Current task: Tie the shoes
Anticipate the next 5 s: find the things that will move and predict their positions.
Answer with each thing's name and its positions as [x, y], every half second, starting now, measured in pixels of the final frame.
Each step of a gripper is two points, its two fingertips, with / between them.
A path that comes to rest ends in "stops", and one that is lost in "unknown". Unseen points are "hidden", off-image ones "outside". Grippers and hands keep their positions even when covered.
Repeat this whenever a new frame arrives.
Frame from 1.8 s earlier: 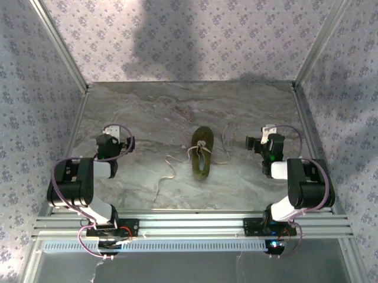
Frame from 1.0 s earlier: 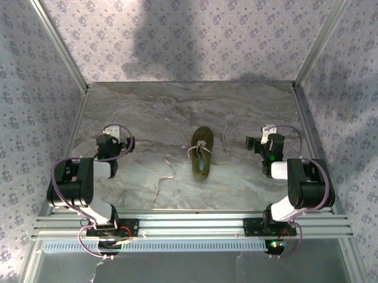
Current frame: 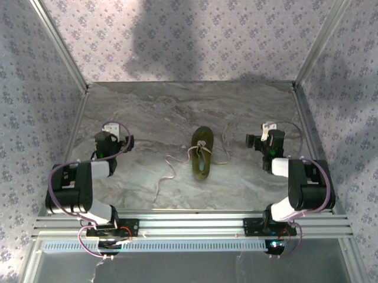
beige shoelace: [193, 156] [193, 156] [193, 156] [194, 156] [194, 156] [194, 154] [196, 153] [201, 153] [204, 157] [198, 161] [191, 165]
robot's left gripper: [111, 136]/[129, 136] [134, 133]/[151, 136] [150, 168]/[166, 174] [155, 181]/[162, 183] [160, 155]/[163, 156] [155, 176]/[165, 179] [161, 179]/[161, 179] [182, 161]/[182, 161] [207, 169]/[216, 175] [150, 153]/[163, 154] [134, 162]/[146, 160]
robot's right gripper: [251, 135]/[271, 135] [238, 124]/[256, 124] [222, 142]/[238, 142] [227, 143]/[232, 143] [231, 141]/[231, 141] [228, 136]/[228, 136] [226, 132]/[226, 132] [225, 133]/[225, 133] [226, 136]/[226, 136] [198, 149]/[198, 149] [166, 171]/[166, 171]

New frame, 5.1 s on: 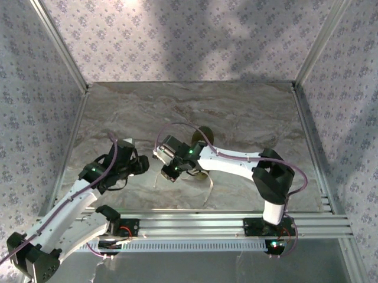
robot's left gripper: [133, 164]/[145, 162] [141, 177]/[148, 173] [151, 188]/[158, 183] [152, 190]/[159, 185] [149, 188]/[155, 183] [146, 195]/[151, 188] [147, 195]/[151, 188] [163, 167]/[163, 167] [176, 156]/[176, 156] [180, 153]/[180, 153] [181, 150]/[181, 150]
robot's right gripper: [165, 174]/[166, 173] [172, 171]/[177, 166] [182, 165]/[187, 161] [191, 158]/[197, 155] [192, 156]/[197, 154] [192, 159]/[197, 156] [192, 159]/[197, 156] [201, 153]/[205, 152] [205, 153]/[211, 153] [204, 157]/[212, 157] [205, 155]/[210, 155]

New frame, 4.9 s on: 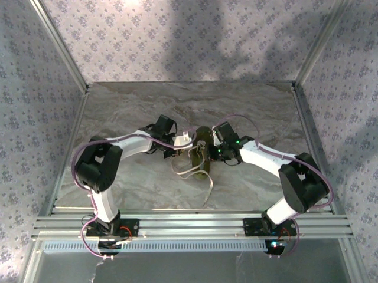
robot's left gripper: [182, 151]/[182, 151] [186, 152]/[186, 152] [186, 157]/[186, 157] [190, 153]/[190, 153] [191, 153]/[191, 153] [193, 152]/[193, 152] [193, 152]/[193, 152] [192, 149]/[192, 153] [185, 142]/[186, 148] [199, 146]/[200, 150] [198, 141]/[198, 141]
robot's right gripper: [205, 155]/[210, 155] [205, 154]/[209, 154] [206, 155]/[209, 155] [205, 151]/[210, 151] [201, 152]/[206, 152] [198, 150]/[202, 150] [196, 149]/[200, 149] [199, 145]/[199, 145] [206, 140]/[206, 140] [206, 141]/[206, 141] [210, 164]/[219, 162]

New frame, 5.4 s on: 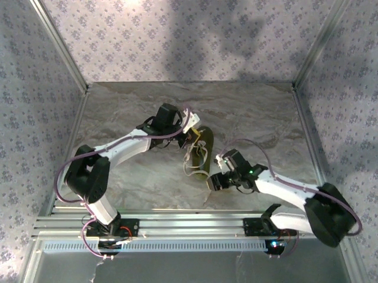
beige shoelace: [198, 159] [201, 155] [207, 140] [205, 140] [202, 144] [201, 146] [201, 142] [201, 143] [201, 145] stops
robot's left gripper: [199, 136]/[199, 136] [197, 132]/[197, 132] [181, 116]/[181, 116] [144, 125]/[144, 125] [131, 141]/[131, 141] [121, 145]/[121, 145] [119, 140]/[119, 140] [120, 144]/[120, 144] [119, 145]/[119, 145] [118, 149]/[118, 149] [117, 151]/[117, 151]
robot's right gripper: [209, 183]/[220, 179] [216, 170]/[216, 170] [250, 139]/[250, 139] [261, 139]/[261, 139] [272, 149]/[272, 149] [278, 143]/[278, 143] [276, 132]/[276, 132] [282, 136]/[282, 136] [283, 140]/[283, 140] [284, 142]/[284, 142] [285, 143]/[285, 143]

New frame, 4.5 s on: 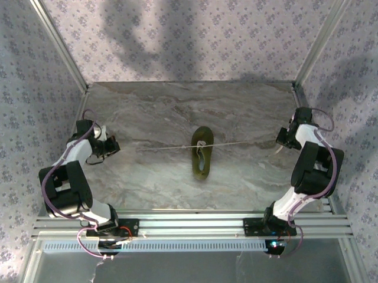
robot's left gripper: [118, 149]/[118, 149] [117, 151]/[117, 151] [119, 154]/[120, 153] [129, 148]/[134, 148] [165, 150]/[171, 157] [171, 149]/[175, 155] [172, 152]/[172, 152] [181, 136]/[181, 137] [187, 132]/[187, 132] [187, 132]/[187, 132] [186, 134]/[189, 137]
robot's right gripper: [284, 143]/[284, 143] [285, 143]/[285, 143] [270, 143]/[272, 144] [253, 137]/[264, 139] [229, 152]/[239, 151] [227, 152]/[237, 151] [215, 152]/[224, 149] [198, 146]/[206, 142] [189, 142]/[195, 138] [193, 133]/[193, 133] [196, 133]/[196, 133]

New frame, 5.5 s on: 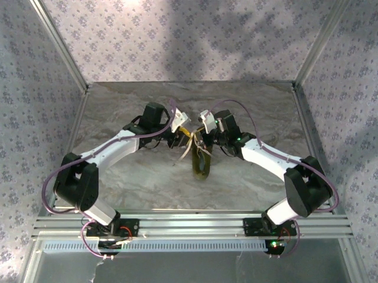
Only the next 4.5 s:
robot's left gripper: [189, 135]/[191, 138] [192, 137]/[194, 139] [193, 134]/[195, 138] [192, 133]/[195, 138] [193, 136]/[195, 143] [194, 132]/[196, 139] [197, 135]/[197, 135] [198, 134]/[198, 134] stops
robot's right gripper: [196, 134]/[196, 134] [197, 134]/[197, 134] [197, 135]/[197, 135] [198, 136]/[198, 136] [200, 137]/[200, 137] [199, 138]/[199, 138] [197, 141]/[202, 138] [240, 140]/[250, 142] [241, 148]/[251, 151] [245, 147]/[245, 147]

